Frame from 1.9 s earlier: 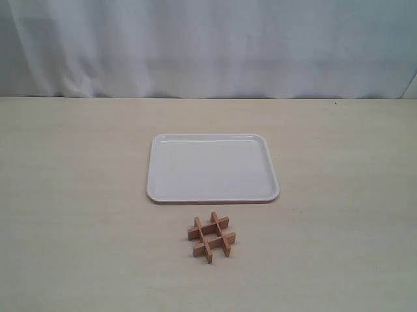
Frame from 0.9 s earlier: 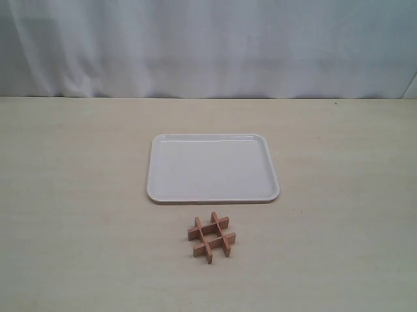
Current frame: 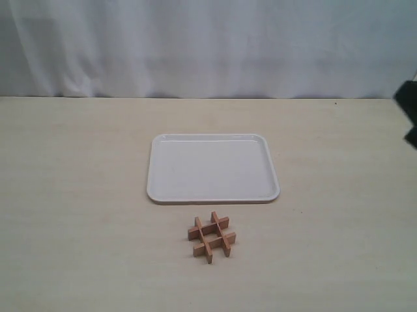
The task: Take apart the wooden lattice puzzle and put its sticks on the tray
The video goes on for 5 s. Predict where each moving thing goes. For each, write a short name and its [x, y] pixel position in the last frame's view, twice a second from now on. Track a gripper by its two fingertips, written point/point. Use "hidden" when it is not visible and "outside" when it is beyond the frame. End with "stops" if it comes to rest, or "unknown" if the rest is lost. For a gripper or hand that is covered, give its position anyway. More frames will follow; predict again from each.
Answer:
robot's right gripper: [411, 84]/[413, 85] [302, 139]/[305, 138] [372, 181]/[376, 180] [282, 269]/[285, 268] [265, 275]/[275, 268] [237, 263]/[248, 256] [222, 251]/[232, 245] [223, 261]/[234, 255] [219, 258]/[230, 253] [226, 259]/[230, 258] [226, 259]/[230, 258]

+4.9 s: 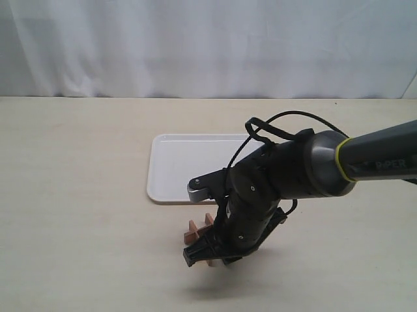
notched wooden stick: [218, 235] [218, 226] [235, 180] [253, 134] [253, 135] [248, 147] [244, 159] [242, 160] [242, 159] [242, 159] hidden
robot's right gripper: [226, 259]/[230, 258] [224, 251]/[228, 249] [226, 227]/[230, 226] [256, 157]/[260, 156] [253, 147]/[257, 146] [248, 173]/[251, 173] [246, 173]/[249, 173] [238, 174]/[256, 171] [238, 153]/[257, 151] [190, 195]/[210, 184] [213, 257]/[233, 242]

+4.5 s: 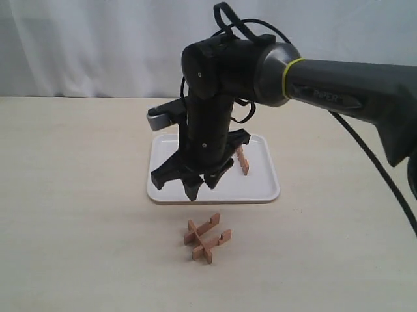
notched wooden stick: [200, 241] [200, 241] [200, 241] [200, 241] [200, 241] [198, 242] [197, 238] [197, 231] [200, 210] [208, 168] [217, 157]
robot's right gripper: [190, 195]/[210, 184] [213, 257]/[233, 242] [205, 265]/[225, 250] [199, 262]/[219, 248] [201, 270]/[221, 257] [208, 263]/[212, 261] [210, 266]/[214, 263] [207, 251]/[211, 249] [212, 232]/[215, 229] [222, 181]/[226, 180] [220, 167]/[224, 166]

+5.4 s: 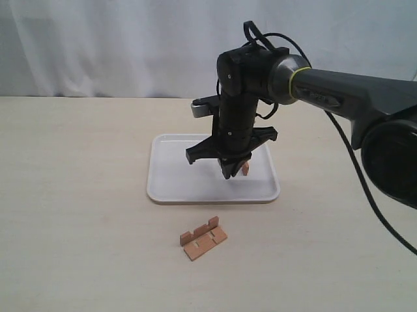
notched wooden stick: hidden [217, 162] [217, 162] [221, 161] [225, 161] [226, 167] stops
notched wooden stick: [205, 244] [205, 244] [205, 244] [205, 244] [205, 244] [205, 244] [205, 244] [205, 244] [205, 244] [205, 246] [205, 253]
robot's right gripper: [227, 176]/[230, 175] [220, 176]/[224, 175] [219, 174]/[222, 173] [225, 173]/[228, 172] [229, 174]/[232, 173] [224, 181]/[240, 175] [222, 165]/[239, 161] [190, 198]/[203, 188] [162, 244]/[166, 226] [186, 246]/[184, 228] [188, 246]/[186, 236]

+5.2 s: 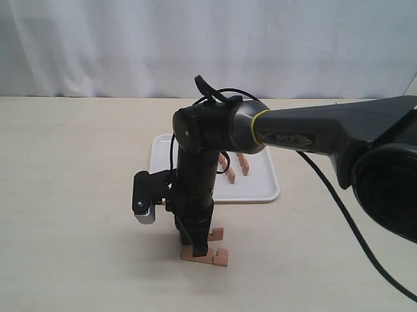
notched wooden stick: [202, 236] [201, 213] [200, 191] [201, 170] [207, 169] [208, 171] [208, 171] [208, 172] [208, 172] hidden hidden
robot's right gripper: [188, 243]/[187, 240] [189, 240]/[188, 237] [198, 192]/[200, 190] [196, 163]/[199, 162] [202, 161]/[205, 160] [203, 164]/[206, 163] [195, 167]/[213, 160] [170, 154]/[195, 149] [167, 175]/[169, 173] [200, 239]/[200, 237] [190, 270]/[195, 249]

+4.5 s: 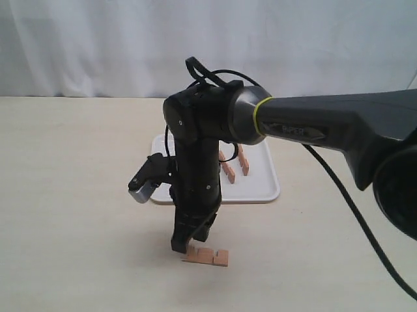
notched wooden stick: [205, 256] [204, 255] [202, 253] [198, 254] [198, 254] [198, 253] [199, 254] [199, 255] hidden [173, 192] [174, 168]
robot's right gripper: [200, 239]/[200, 237] [190, 270]/[195, 249] [189, 273]/[192, 243] [190, 266]/[197, 236] [196, 254]/[213, 226] [196, 277]/[219, 253] [198, 279]/[224, 261] [200, 277]/[218, 265] [199, 269]/[214, 258] [174, 216]/[190, 207] [167, 181]/[183, 175]

